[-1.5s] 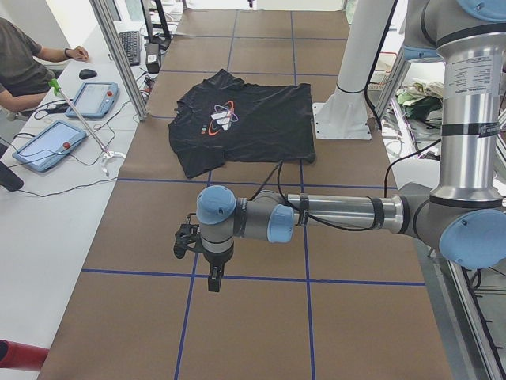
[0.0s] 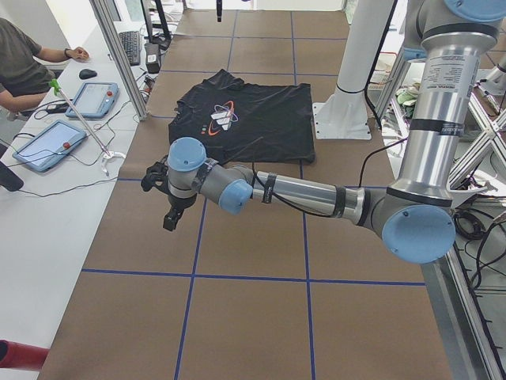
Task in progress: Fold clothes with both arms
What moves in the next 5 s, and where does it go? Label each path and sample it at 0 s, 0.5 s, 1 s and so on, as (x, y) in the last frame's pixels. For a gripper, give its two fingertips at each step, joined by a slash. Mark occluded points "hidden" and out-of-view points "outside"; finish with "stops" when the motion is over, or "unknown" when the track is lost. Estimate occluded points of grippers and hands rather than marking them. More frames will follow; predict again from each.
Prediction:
robot's left gripper: (173, 226)/(187, 203) (168, 210)/(183, 190) (167, 206)/(180, 184) stops
robot's right gripper: (220, 22)/(220, 15) (215, 49)/(213, 42) (220, 66)/(218, 59) (223, 71)/(221, 65) (224, 73)/(222, 68) (224, 73)/(223, 70) (221, 70)/(221, 70) (213, 74)/(213, 74) (206, 91)/(206, 91) (204, 100)/(204, 100) (203, 102)/(203, 99)

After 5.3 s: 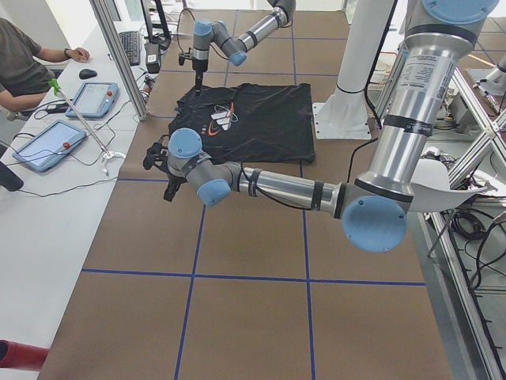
robot's left gripper: (171, 195)/(182, 174) (181, 175)/(189, 156) (186, 176)/(191, 161) (188, 178)/(193, 166) (187, 178)/(191, 167) (186, 178)/(189, 168) (187, 174)/(188, 171) (189, 163)/(189, 163) (201, 137)/(201, 137) (196, 127)/(196, 127) (192, 121)/(192, 121)
robot's right gripper: (199, 95)/(200, 89) (201, 78)/(203, 72) (202, 75)/(204, 70) (205, 74)/(207, 69) (212, 71)/(214, 66) (218, 69)/(219, 64) (221, 66)/(222, 61) (226, 64)/(227, 59) (235, 63)/(235, 58) stops

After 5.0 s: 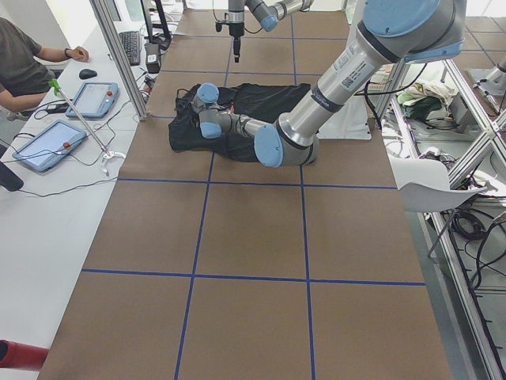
robot's left gripper: (192, 121)/(192, 120) (192, 118)/(192, 117) (202, 123)/(201, 107) (224, 133)/(223, 114) (252, 151)/(252, 131) (277, 158)/(277, 139) (295, 160)/(294, 141) (304, 160)/(304, 141) (309, 160)/(308, 143) (309, 161)/(309, 146) (310, 160)/(310, 147)
robot's right gripper: (238, 62)/(238, 57) (238, 63)/(239, 58) (249, 66)/(250, 61) (263, 68)/(264, 62) (278, 68)/(277, 62) (286, 69)/(285, 65) (290, 69)/(288, 65) stops

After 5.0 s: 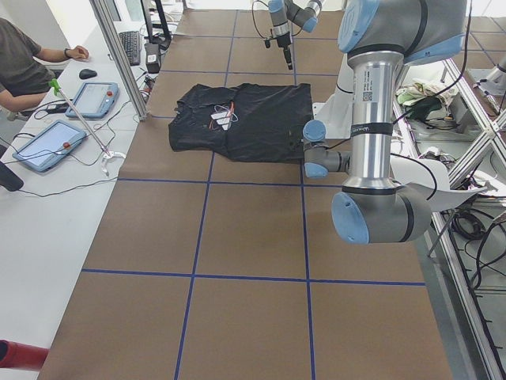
robot's left gripper: (311, 160)/(310, 147) (312, 160)/(312, 149) (314, 161)/(313, 150) (315, 161)/(314, 152) (316, 159)/(315, 150) (316, 159)/(315, 151) (315, 155)/(315, 155) (314, 152)/(314, 152) stops
robot's right gripper: (291, 69)/(290, 65) (291, 70)/(290, 65) (291, 70)/(290, 65) (291, 70)/(290, 65) (291, 70)/(290, 65) (291, 71)/(290, 66) (290, 72)/(289, 66) (293, 77)/(291, 71) (301, 83)/(298, 76) (305, 85)/(303, 78) (308, 87)/(307, 83)

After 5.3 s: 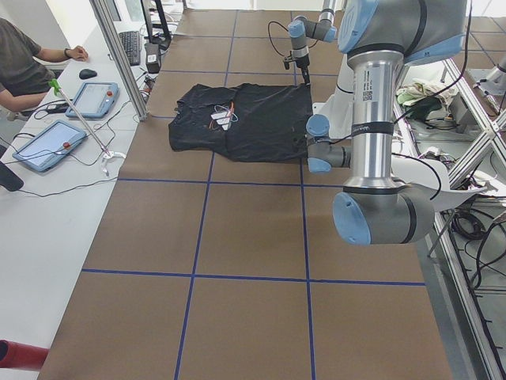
black printed T-shirt: (244, 122) (244, 122) (244, 121) (244, 121) (246, 119) (252, 115) (258, 112) (254, 110) (242, 111) (230, 111) (227, 110)
robot's left gripper: (315, 149)/(315, 149) (315, 149)/(315, 149) (316, 148)/(316, 148) (316, 148)/(316, 148) (317, 139)/(317, 139) (322, 133)/(322, 133) (329, 125)/(329, 125) (310, 111)/(310, 111) (267, 111)/(267, 111) (239, 120)/(239, 120) (217, 121)/(217, 121)
robot's right gripper: (309, 88)/(307, 83) (309, 88)/(308, 83) (309, 88)/(308, 85) (308, 87)/(308, 86) (311, 81)/(311, 81) (320, 68)/(320, 68) (317, 58)/(317, 58) (295, 53)/(295, 53) (261, 54)/(261, 54) (233, 52)/(233, 52) (219, 55)/(220, 55)

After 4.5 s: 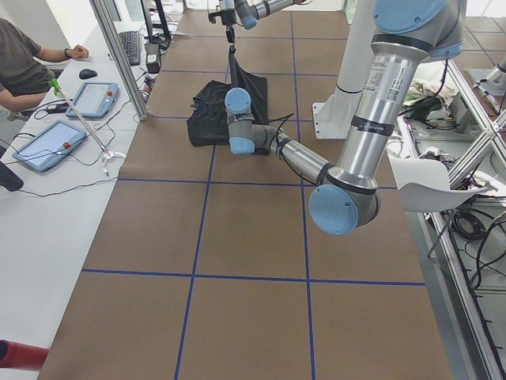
black printed T-shirt: (230, 111) (227, 110) (226, 110) (225, 110) (224, 111) (224, 113) (224, 115) (224, 116) (224, 116) (224, 116) (242, 116)
robot's left gripper: (240, 120)/(240, 120) (217, 121)/(217, 121) (201, 130)/(201, 130) (198, 129)/(198, 129) (203, 122)/(203, 122) (203, 131)/(201, 121) (199, 138)/(195, 119) (201, 132)/(197, 113) (202, 128)/(199, 109) (203, 130)/(199, 111) (201, 130)/(198, 114)
robot's right gripper: (233, 52)/(234, 52) (220, 55)/(220, 55) (212, 58)/(213, 58) (212, 60)/(212, 60) (214, 63)/(214, 63) (212, 63)/(214, 62) (218, 62)/(222, 61) (246, 77)/(249, 74) (253, 81)/(255, 78) (255, 82)/(256, 81) (274, 83)/(274, 83)

